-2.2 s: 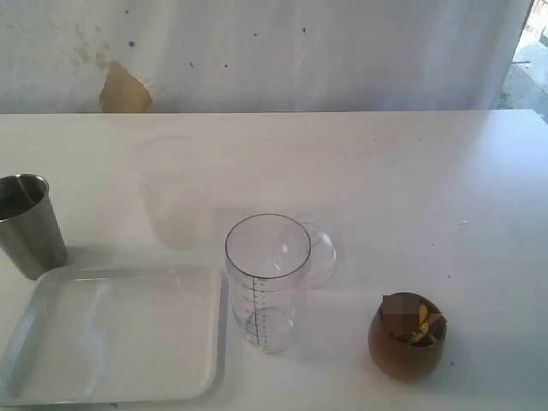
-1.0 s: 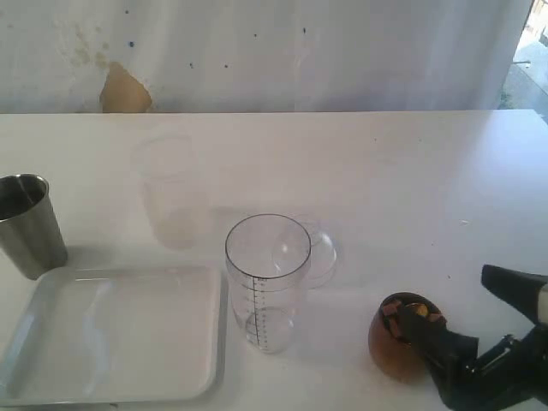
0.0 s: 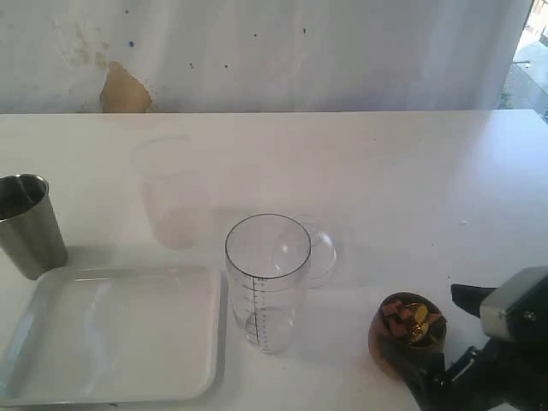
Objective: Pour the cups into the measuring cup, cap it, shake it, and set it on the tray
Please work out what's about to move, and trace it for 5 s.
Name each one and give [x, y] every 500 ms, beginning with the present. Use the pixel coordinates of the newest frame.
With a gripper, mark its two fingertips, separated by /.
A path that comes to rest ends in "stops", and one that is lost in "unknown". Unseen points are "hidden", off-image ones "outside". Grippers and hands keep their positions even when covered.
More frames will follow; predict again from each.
brown wooden cup: [407, 337] [407, 337] [406, 337] [405, 334] [402, 329] [402, 328] [399, 323] [392, 289] [394, 163] [359, 110] [320, 129]
brown chunks and gold coins: [411, 324] [411, 324] [410, 323] [408, 319] [405, 313] [404, 311] [400, 306] [395, 275] [402, 151] [357, 95] [316, 118]
robot's right gripper: [383, 346]/[450, 294] [374, 366]/[436, 313] [361, 370]/[419, 322] [351, 355]/[406, 312] [351, 355]/[406, 312] [349, 350]/[405, 308] [350, 356]/[388, 318] [345, 323]/[384, 280] [339, 179]/[384, 151] [321, 147]/[362, 100] [286, 180]/[312, 122]

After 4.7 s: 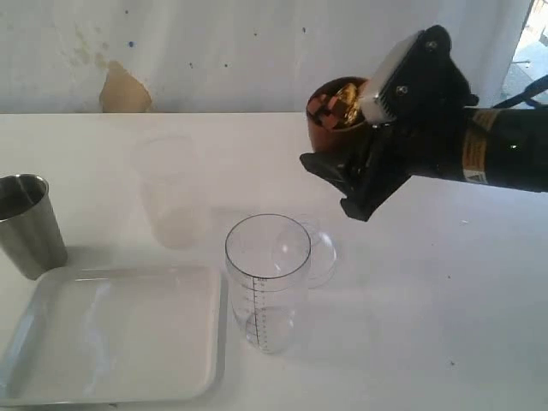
brown wooden cup: [344, 120] [304, 134] [298, 152] [297, 155] [296, 159] [283, 172] [289, 177] [281, 184] [273, 184] [271, 181] [279, 178]
brown chunks and gold coins: [340, 108] [300, 125] [293, 151] [288, 178] [283, 204] [274, 220] [280, 228] [276, 239] [272, 243] [270, 249] [270, 286]
robot's right gripper: [302, 162]/[337, 111] [277, 176]/[300, 116] [283, 188]/[290, 120] [280, 192]/[278, 123] [294, 188]/[278, 125] [281, 192]/[253, 134] [290, 186]/[252, 141] [286, 183]/[243, 143] [287, 186]/[238, 156] [278, 177]/[226, 149] [297, 174]/[246, 148]

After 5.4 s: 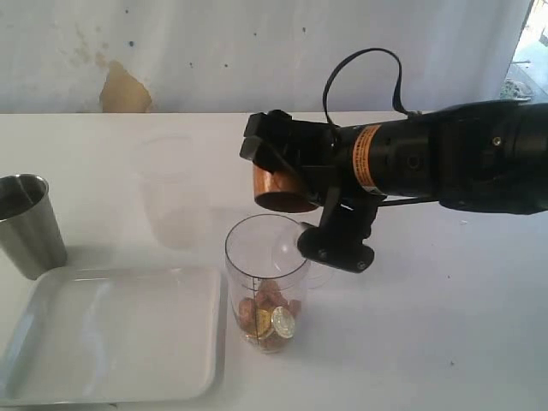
brown wooden cup: [285, 176] [254, 166] [225, 131] [284, 53] [387, 53] [374, 163] [360, 186] [354, 197] stops
robot's right gripper: [297, 173]/[245, 148] [281, 181]/[234, 143] [205, 180]/[194, 101] [243, 72]/[296, 39] [361, 81]/[403, 76] [337, 177]/[368, 167] [322, 206]/[351, 182] [322, 211]/[352, 189] [321, 205]/[356, 181] [320, 165]/[357, 143] [335, 80]/[381, 67]

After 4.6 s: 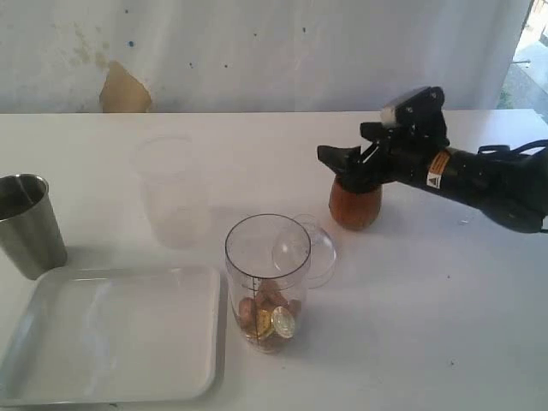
robot's right gripper: [321, 150]/[359, 129] [337, 66]/[384, 55] outside outside outside outside outside outside outside stops

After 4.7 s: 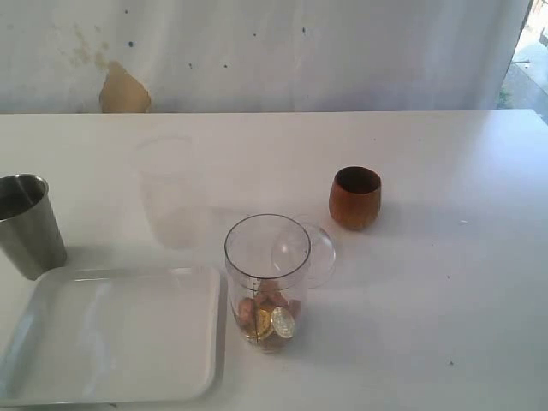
robot's left gripper: outside outside outside outside outside outside outside/[16, 250] outside/[50, 256] outside/[69, 239] [9, 234]/[77, 228] [11, 215]/[79, 211]

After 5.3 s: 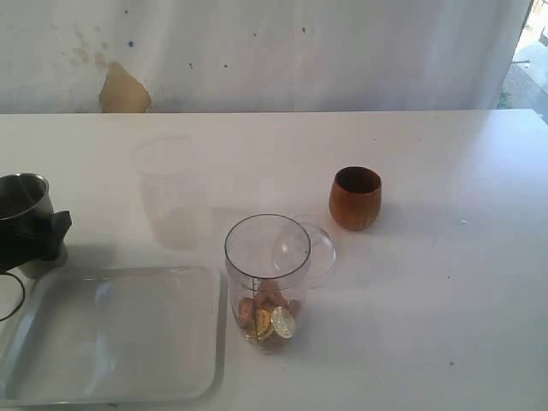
stainless steel cup: [27, 225] [27, 225] [27, 223] [40, 177] [88, 158] [160, 157] [190, 125] [206, 143] [218, 154] [222, 153] [225, 143]
robot's left gripper: [12, 221]/[80, 216] [12, 220]/[81, 219] [29, 217]/[79, 219] [57, 196]/[102, 204] [75, 130]/[120, 147] [174, 139]/[215, 171] [203, 107]/[246, 141] [222, 122]/[260, 166] [235, 131]/[267, 185] [238, 126]/[265, 189] [247, 113]/[275, 180]

